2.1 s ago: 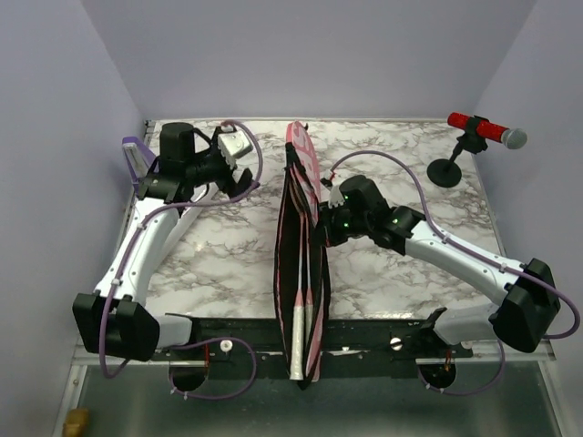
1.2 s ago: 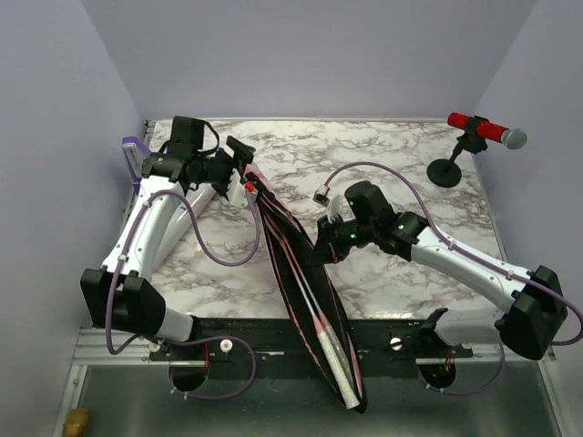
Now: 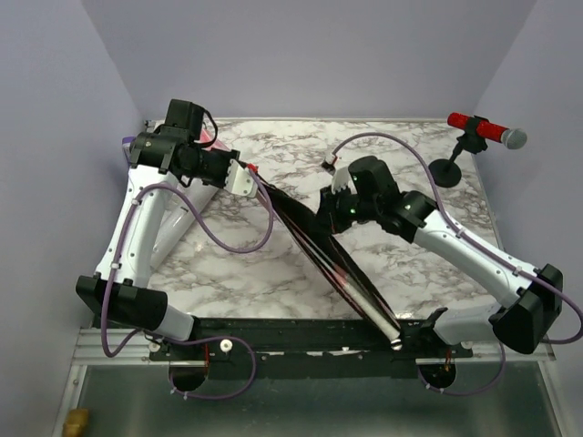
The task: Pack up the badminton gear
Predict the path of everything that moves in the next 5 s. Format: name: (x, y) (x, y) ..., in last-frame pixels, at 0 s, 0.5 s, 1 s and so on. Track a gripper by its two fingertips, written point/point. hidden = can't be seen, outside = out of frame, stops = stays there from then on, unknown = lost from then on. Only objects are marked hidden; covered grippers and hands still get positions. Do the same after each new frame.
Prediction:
pink racket bag: (295, 230) (300, 247) (302, 255) (304, 261) (290, 249) (287, 241) (305, 254) (307, 260) (308, 263) stops
white shuttlecock tube: (182, 220) (185, 217) (185, 214) (185, 210) (180, 205) (171, 200) (175, 204) (184, 208) (179, 206) (177, 204) (184, 208)
badminton racket with white grip: (295, 236) (300, 250) (302, 258) (304, 266) (304, 269) hidden (306, 256) (307, 262) (308, 266) stops
badminton racket with white grip: (298, 233) (303, 248) (305, 256) (306, 262) (307, 265) hidden (307, 254) (309, 260) (310, 263) stops
robot's left gripper: (244, 174)/(244, 174) (243, 209)/(243, 209) (243, 220)/(243, 220) (238, 239)/(238, 239) (234, 218)/(234, 218) (224, 216)/(224, 216) (244, 233)/(244, 233) (245, 246)/(245, 246) (244, 253)/(244, 253) (243, 256)/(243, 256) (242, 259)/(242, 259)
robot's right gripper: (311, 225)/(312, 225) (289, 213)/(306, 199) (268, 246)/(281, 227) (283, 222)/(293, 212) (262, 256)/(268, 249) (278, 257)/(286, 250) (260, 248)/(269, 243) (253, 242)/(262, 239) (245, 247)/(252, 244) (246, 254)/(253, 251) (244, 256)/(246, 255)

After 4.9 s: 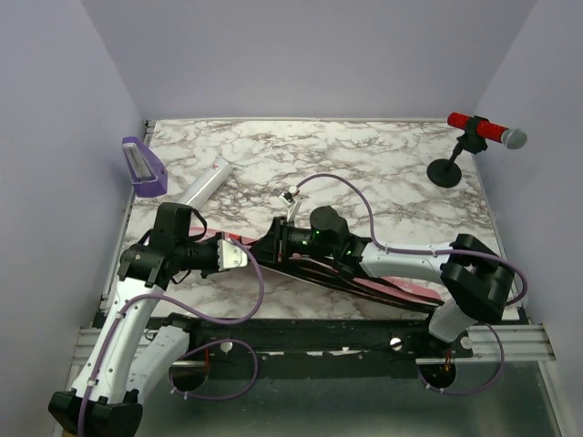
pink racket bag: (308, 268) (308, 268) (308, 267) (307, 265) (301, 257) (282, 243) (282, 239) (282, 235) (282, 233) (278, 239) (268, 251)
robot's left gripper: (242, 259)/(242, 259) (242, 258)/(242, 258) (242, 258)/(242, 258) (243, 255)/(243, 255) (244, 244)/(244, 244) (234, 232)/(234, 232) (232, 234)/(232, 234) (231, 234)/(231, 234) (230, 237)/(230, 237) (230, 237)/(230, 237) (246, 195)/(256, 230)
robot's right gripper: (244, 256)/(246, 255) (244, 255)/(244, 255) (249, 254)/(249, 254) (268, 251)/(268, 251) (298, 247)/(298, 247) (321, 233)/(321, 233) (331, 226)/(331, 226) (347, 220)/(347, 220) (369, 220)/(369, 220) (401, 220)/(401, 220) (392, 220)/(392, 220)

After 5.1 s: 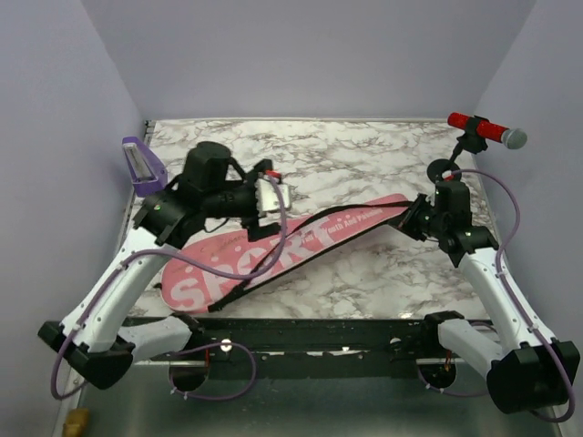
pink racket bag: (266, 255) (270, 255) (270, 250) (270, 244) (270, 240) (272, 243) (275, 245) (282, 234) (282, 221) (290, 225) (290, 225)
white shuttlecock tube: (175, 204) (175, 204) (174, 207) (174, 207) (174, 207) (174, 207) (174, 207) (173, 206) (169, 204) (162, 198) (162, 198)
robot's left gripper: (280, 187)/(285, 226) (339, 223)/(339, 256) (350, 218)/(350, 249) (341, 226)/(341, 229) (331, 230)/(331, 232) (322, 233)/(322, 235) (337, 231)/(337, 233) (361, 228)/(358, 239) (379, 213)/(369, 243) (325, 179)/(334, 212) (225, 185)/(251, 204)
robot's right gripper: (390, 221)/(390, 221) (390, 219)/(390, 219) (391, 215)/(391, 215) (391, 218)/(391, 218) (394, 219)/(394, 219) (397, 217)/(397, 217) (410, 199)/(431, 212) (427, 194)/(448, 210) (426, 191)/(449, 209) (410, 187)/(436, 204) (390, 187)/(415, 200)

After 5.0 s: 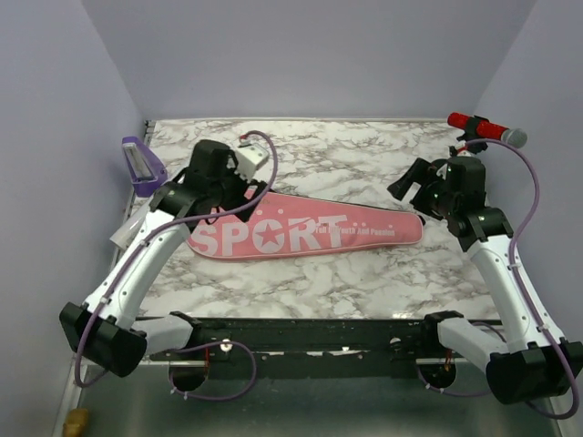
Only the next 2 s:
robot's left gripper: (232, 186)/(257, 206) (183, 199)/(213, 203) (182, 193)/(211, 196) stops
robot's right gripper: (391, 188)/(416, 200) (405, 207)/(430, 221) (413, 202)/(439, 215) (403, 198)/(430, 205) (401, 197)/(428, 203)

